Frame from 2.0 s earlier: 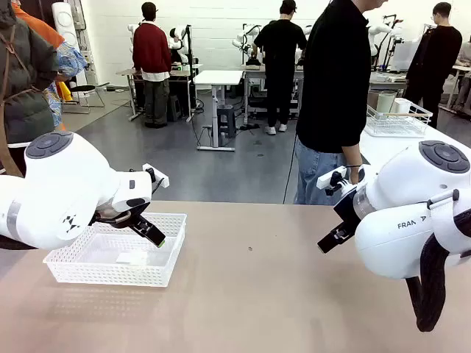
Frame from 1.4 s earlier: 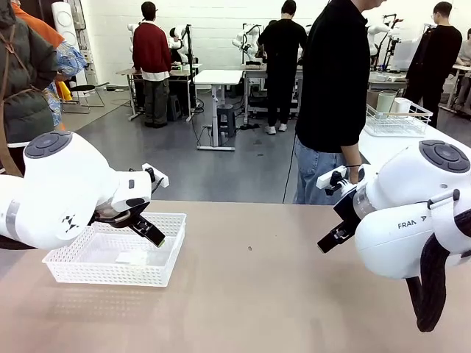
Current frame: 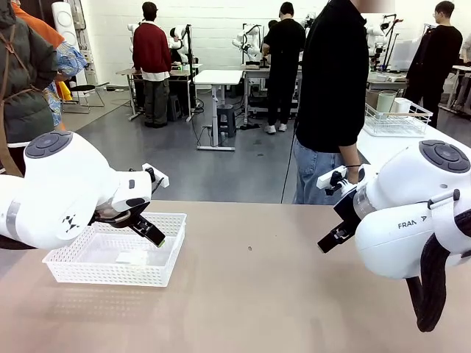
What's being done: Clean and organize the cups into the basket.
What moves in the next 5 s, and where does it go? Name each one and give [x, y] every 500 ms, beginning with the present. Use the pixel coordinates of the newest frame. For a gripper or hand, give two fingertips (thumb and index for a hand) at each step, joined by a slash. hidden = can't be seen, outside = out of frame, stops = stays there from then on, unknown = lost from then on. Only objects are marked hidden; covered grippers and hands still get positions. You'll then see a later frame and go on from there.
green cup: [385, 104] [385, 104] [385, 104] hidden hidden hidden hidden hidden [385, 79] [383, 77] [397, 118]
blue cloth: hidden hidden hidden hidden [412, 96] [406, 97] [402, 101] [405, 106] [409, 100] [390, 100] [388, 111]
hand on the left: outside outside outside outside [407, 67]/[416, 64] [399, 71]/[407, 70] [394, 75]/[402, 76] [394, 76]/[401, 78] outside outside outside
hand on the right: [358, 189]/[355, 197] [373, 160]/[371, 169] outside outside [422, 71]/[425, 79] [418, 73]/[423, 80] [417, 74]/[424, 79] [420, 73]/[427, 77] [402, 64]/[405, 67] [416, 65]/[424, 70] [410, 105]/[428, 107]
robot's left gripper: [161, 244]/[138, 228] [146, 225]/[124, 206] [114, 236]/[95, 212] [123, 230]/[104, 212] [83, 173]/[76, 192] [31, 155]/[21, 186] outside outside outside stops
robot's right gripper: [349, 234]/[323, 249] [367, 205]/[341, 224] [398, 205]/[372, 230] [394, 207]/[366, 225] [423, 227]/[403, 208] outside/[459, 186] outside outside stops

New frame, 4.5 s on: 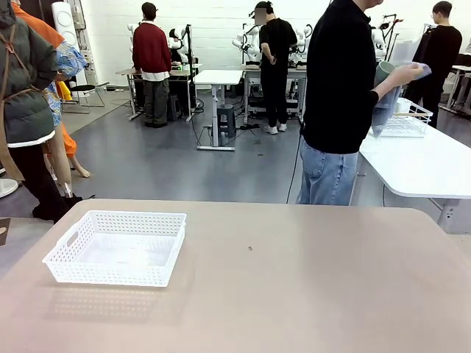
green cup: [383, 77] [397, 118] [411, 159] [382, 215] [345, 248] stops
blue cloth: [390, 100] [388, 111] [386, 122] [384, 129] [382, 131] [377, 130] [365, 128] [356, 125] [356, 123] [359, 121] [363, 121]
hand on the left: outside outside outside [389, 101]/[396, 105] [387, 103]/[392, 107] [384, 98]/[389, 102] [374, 93]/[379, 96] [365, 89]/[371, 92] [365, 89]/[372, 92] [370, 88]/[376, 91] [380, 88]/[386, 91]
hand on the right: [416, 65]/[424, 70] [410, 105]/[428, 107] [404, 145]/[433, 144] [367, 197]/[390, 198] [318, 215]/[329, 226] [367, 140]/[373, 149] [383, 99]/[387, 104] [371, 92]/[376, 98] [372, 92]/[376, 98] [375, 92]/[379, 97] [380, 91]/[384, 96]
robot's left gripper: outside outside outside outside outside outside [6, 169]/outside [30, 196]/outside [46, 216]/[4, 218] [51, 220]/[10, 222] [46, 224]/[5, 227]
robot's right gripper: outside outside outside outside outside outside [458, 227]/[465, 219] [434, 228]/[448, 232] [434, 229]/[450, 235] [434, 229]/[450, 235] [420, 228]/[438, 245]

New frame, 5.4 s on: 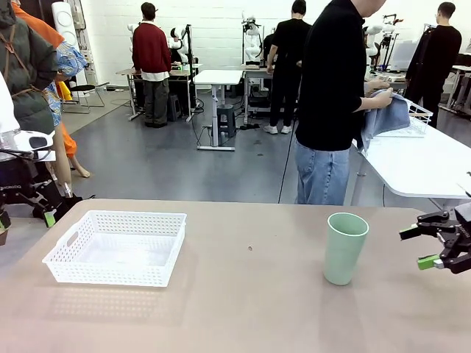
brown cup: hidden [375, 99] [376, 94] [379, 89] hidden hidden hidden hidden hidden hidden hidden
blue cloth: [383, 118] [384, 122] [387, 123] [398, 113] [399, 101] [398, 95] [397, 94] [396, 96] [394, 98] [392, 100] [388, 99]
hand on the left: [383, 88]/[390, 86] [376, 95]/[382, 95] [379, 85]/[386, 83] [385, 82]/[393, 79] [384, 78]/[393, 75] outside outside outside outside outside outside
hand on the right: [390, 90]/[392, 98] [395, 94]/[395, 102] [399, 94]/[399, 104] [399, 82]/[403, 91] [395, 75]/[404, 81] [393, 75]/[407, 81] [393, 75]/[408, 85] [394, 74]/[406, 87] [392, 75]/[405, 88] [390, 76]/[404, 90] [385, 76]/[401, 89]
robot's left gripper: [49, 225]/[8, 228] [57, 227]/[16, 228] [57, 228]/[15, 229] [57, 227]/[15, 229] [60, 234]/[20, 235] [72, 244]/[34, 246] [76, 253]/[39, 254] [76, 254]/[39, 255] [77, 254]/[39, 255] [76, 258]/[38, 259] [76, 262]/[40, 262]
robot's right gripper: [405, 238]/[420, 263] [386, 242]/[396, 266] [382, 243]/[391, 267] [381, 242]/[390, 265] [375, 238]/[382, 262] [373, 240]/[379, 264] [367, 243]/[373, 265] [354, 242]/[360, 264] [341, 243]/[347, 265] [329, 244]/[336, 266] [325, 251]/[327, 258]

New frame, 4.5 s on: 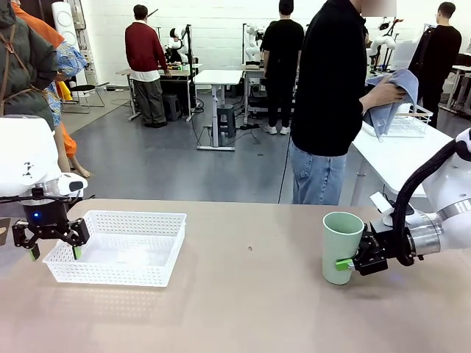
white plastic basket: [118, 249] [118, 248] [118, 248] [120, 247] [133, 245] [152, 245] [183, 249] [205, 250] [216, 250] [220, 249] [225, 248]
green cup: [341, 248] [341, 248] [340, 247] [342, 242] [355, 216] [369, 185] [377, 163] [377, 162] [362, 157] [336, 148] [311, 140]
blue cloth: [392, 100] [388, 99] [385, 97] [382, 97] [380, 100] [380, 101] [385, 96] [389, 98] [390, 104] [388, 110] [386, 116]
hand on the right: [390, 76]/[404, 90] [385, 76]/[401, 89] [380, 76]/[399, 89] [376, 76]/[396, 89] [374, 79]/[394, 90] [374, 81]/[393, 93] [379, 81]/[398, 93] [387, 85]/[403, 95] outside outside outside
robot's left gripper: [76, 258]/[38, 259] [76, 262]/[40, 262] [68, 265]/[50, 265] [60, 265]/[58, 265] [62, 265]/[60, 265] [93, 261]/[91, 260] [126, 266]/[124, 266] [147, 270]/[145, 270] [165, 262]/[163, 262] [170, 265]/[168, 265] [171, 264]/[169, 264]
robot's right gripper: [329, 244]/[336, 266] [325, 251]/[327, 258] [325, 254]/[325, 256] [326, 249]/[329, 260] [332, 238]/[338, 256] [355, 183]/[360, 201] [364, 154]/[368, 171] [362, 161]/[366, 177] [362, 161]/[366, 177] [362, 161]/[366, 177] [320, 144]/[322, 160]

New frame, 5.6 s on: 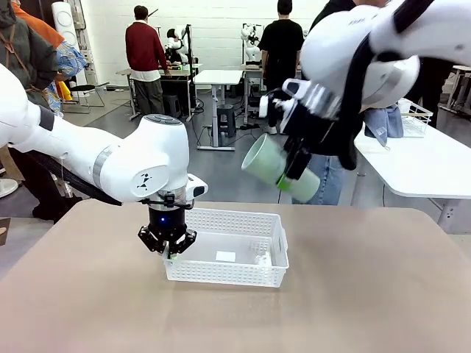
green cup: [280, 169] [255, 199] [255, 199] [257, 207] [258, 224] [253, 233] [248, 242] [246, 249] [247, 253] [248, 257] [248, 257]
blue cloth: [383, 121] [387, 118] [386, 118] [387, 121] [387, 122] [386, 121] hidden hidden hidden hidden [403, 111]
hand on the right: outside [391, 90]/[394, 96] [391, 90]/[395, 95] [392, 93]/[397, 99] outside outside outside outside outside outside [406, 88]/[413, 96]
robot's right gripper: [280, 175]/[280, 190] [255, 203]/[258, 218] [255, 204]/[258, 218] [256, 210]/[258, 225] [257, 228]/[258, 243] [252, 236]/[252, 251] [243, 248]/[243, 263] [242, 250]/[242, 266] [243, 244]/[242, 261] [283, 202]/[283, 220] [368, 186]/[372, 210]

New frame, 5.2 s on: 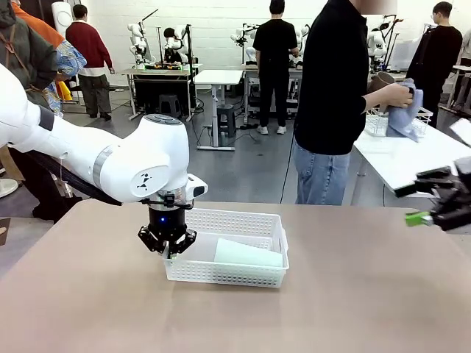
brown cup: [381, 85] [384, 100] [398, 119] [381, 184] [355, 237] [350, 246] stops
blue cloth: [403, 111] [398, 116] [403, 122] [397, 126] [396, 128] [396, 118] [385, 112] [372, 107] [373, 110] [377, 114] [380, 117]
hand on the left: [372, 83]/[379, 82] outside [391, 99]/[402, 99] [394, 104]/[404, 107] [397, 104]/[406, 109] [396, 98]/[404, 102] [389, 92]/[397, 94] [380, 86]/[389, 85] [380, 86]/[390, 84] [383, 86]/[393, 84] [385, 86]/[394, 85]
hand on the right: [406, 88]/[413, 96] [396, 84]/[411, 95] [404, 99]/[421, 113] [392, 157]/[385, 177] [381, 209]/[348, 221] [407, 163]/[403, 169] [399, 125]/[405, 131] [381, 96]/[387, 102] [382, 91]/[389, 97] [388, 93]/[397, 99] [392, 93]/[401, 99]
robot's right gripper: [397, 196]/[405, 220] [438, 210]/[450, 235] [437, 208]/[449, 234] [438, 209]/[449, 234] [438, 209]/[449, 234] [438, 209]/[449, 234] [428, 217]/[442, 244] [399, 247]/[415, 273] [383, 255]/[396, 278] [366, 249]/[375, 270] [355, 244]/[362, 263]

